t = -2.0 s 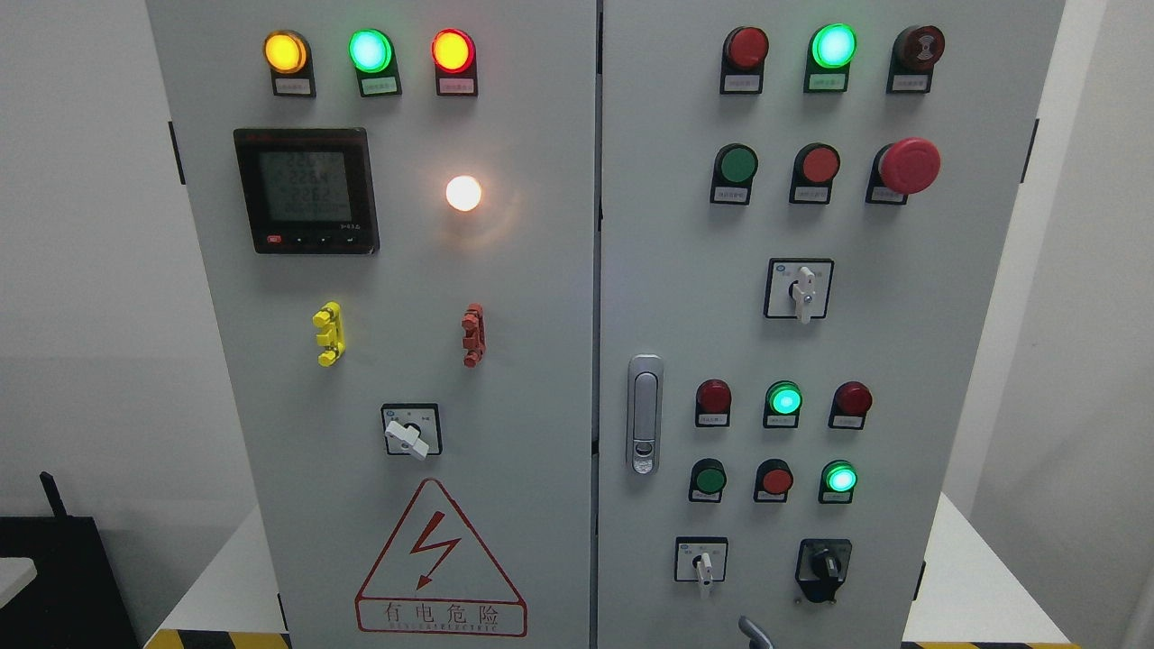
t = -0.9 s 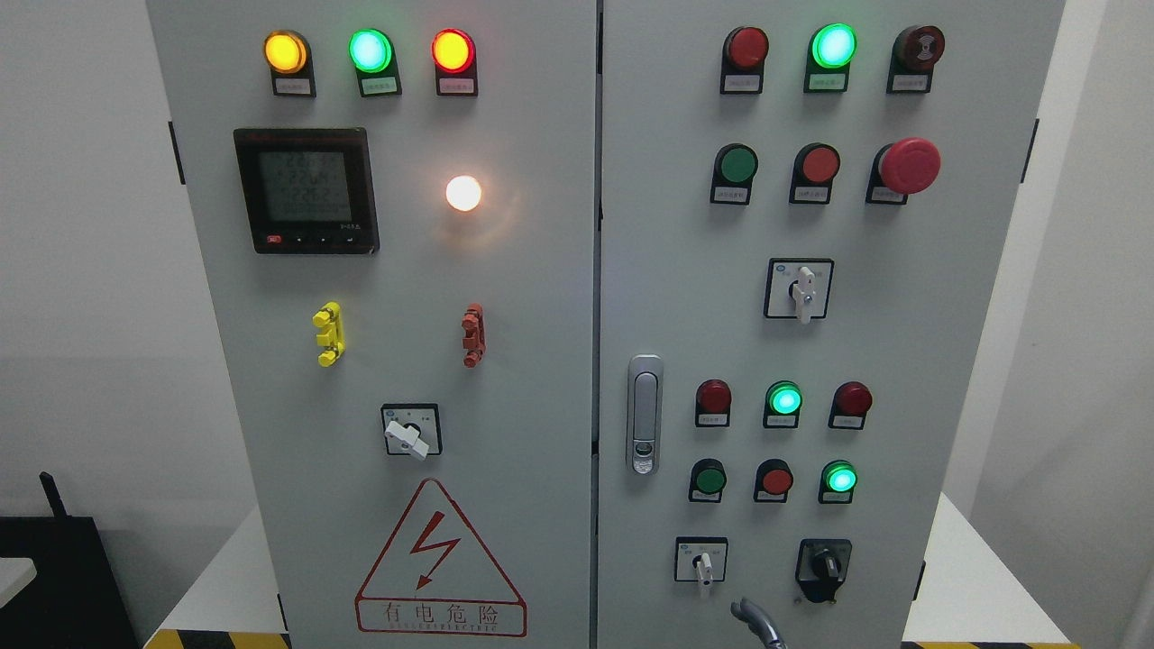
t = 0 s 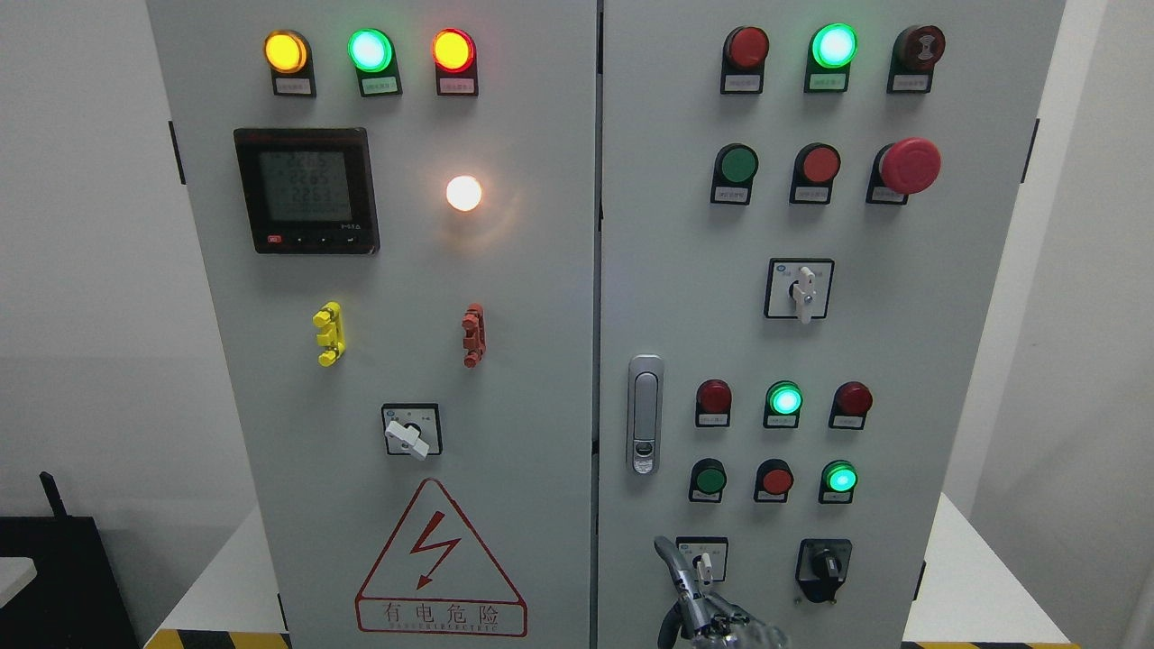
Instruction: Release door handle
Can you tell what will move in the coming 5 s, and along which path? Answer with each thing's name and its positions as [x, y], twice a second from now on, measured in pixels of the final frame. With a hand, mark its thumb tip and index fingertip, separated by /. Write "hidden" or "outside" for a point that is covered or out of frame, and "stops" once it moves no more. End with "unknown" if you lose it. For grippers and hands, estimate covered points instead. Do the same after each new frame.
five-fingered robot hand: [662, 642]/[660, 541] [606, 611]/[642, 505] [609, 582]/[644, 480] [611, 569]/[642, 469] [611, 562]/[642, 462] stops

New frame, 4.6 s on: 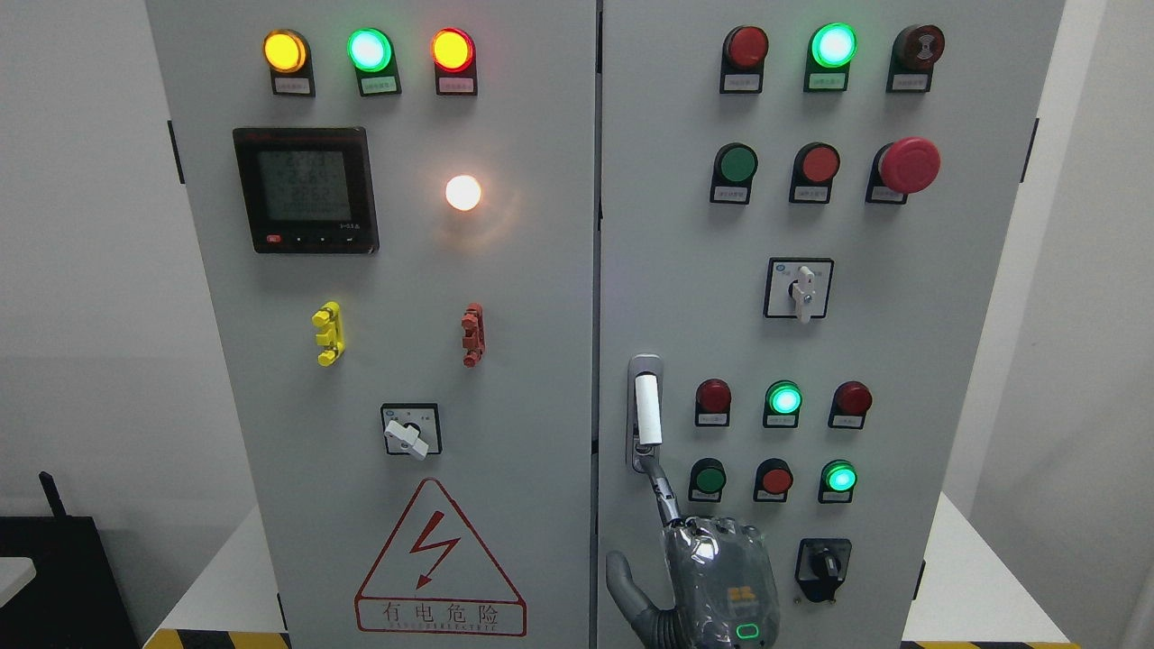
five-fingered robot hand: [613, 555]/[642, 456] [610, 555]/[639, 464] [608, 554]/[635, 472] [606, 553]/[631, 485] [611, 545]/[646, 524] [617, 528]/[664, 546] [620, 499]/[679, 532] [617, 476]/[678, 508] [613, 464]/[673, 495] [611, 458]/[671, 489] [617, 454]/[674, 487]

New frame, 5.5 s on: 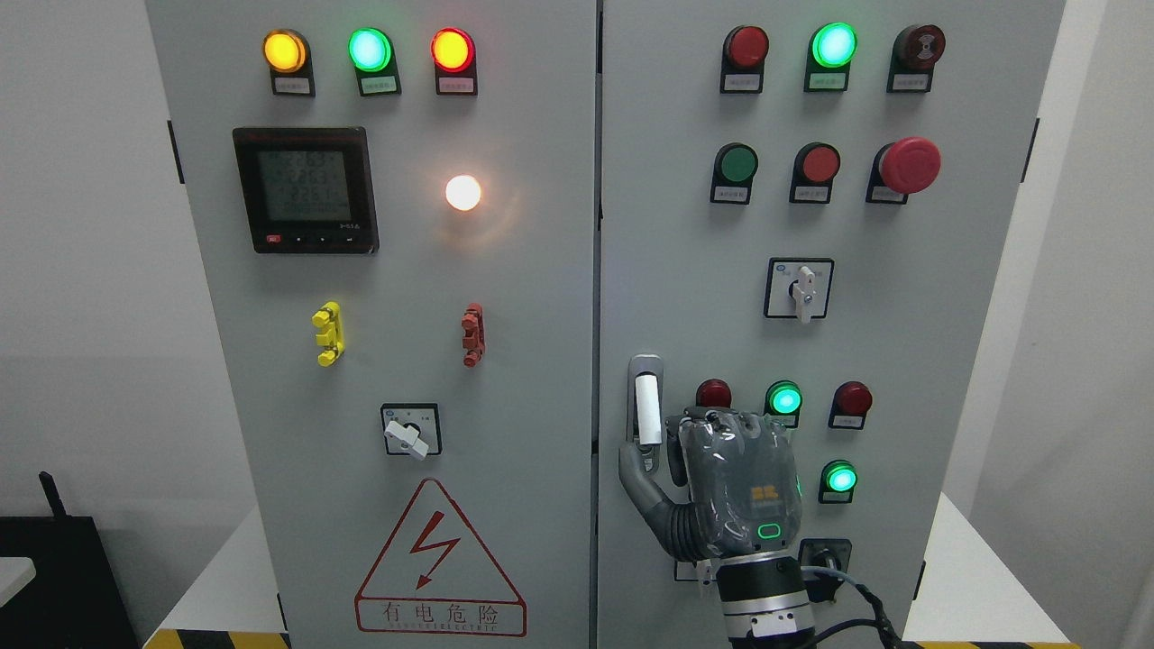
silver door handle: [647, 409] [648, 409] [650, 409] [653, 408] [657, 407] [660, 405] [663, 404] [666, 401] stops
five-fingered robot hand: [627, 445]/[680, 483] [630, 443]/[682, 482] [633, 440]/[685, 481] [640, 436]/[689, 480] [648, 434]/[694, 480] [657, 434]/[700, 479] [661, 431]/[703, 478] [669, 427]/[709, 475] [674, 423]/[714, 471] [678, 420]/[718, 466] [681, 417]/[723, 462]

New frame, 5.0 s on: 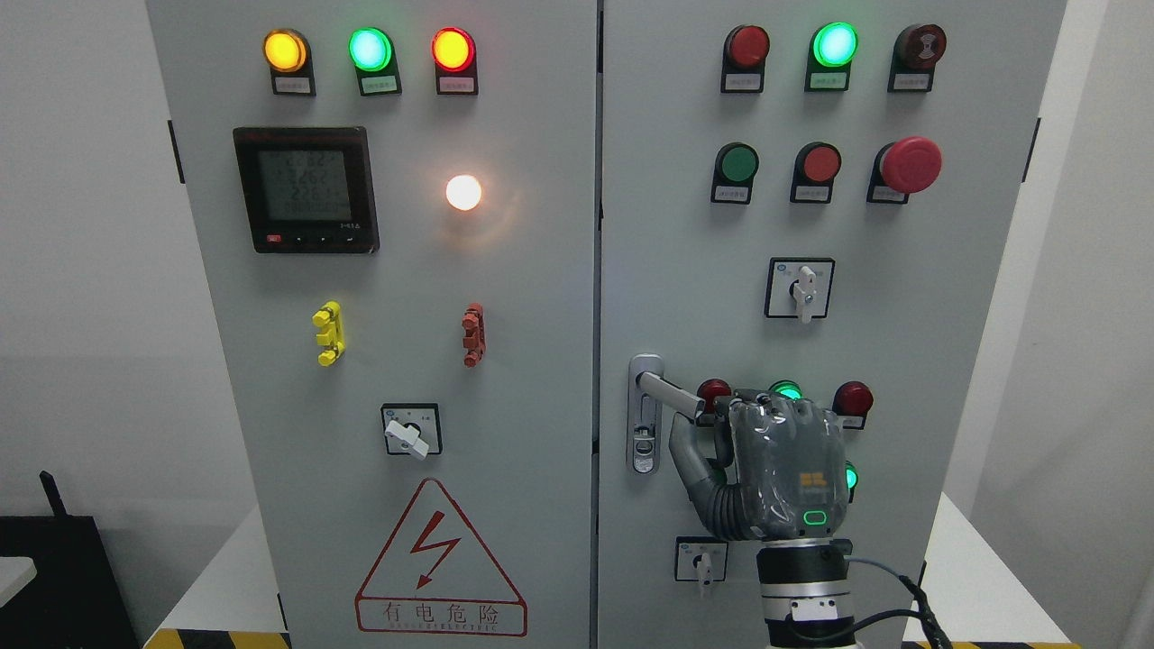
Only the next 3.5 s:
five-fingered robot hand: [682, 416]/[723, 462] [685, 412]/[726, 459] [685, 411]/[728, 458] [687, 429]/[725, 474] [682, 502]/[712, 513] [715, 519]/[739, 468] [746, 511]/[778, 423] [765, 507]/[808, 411]

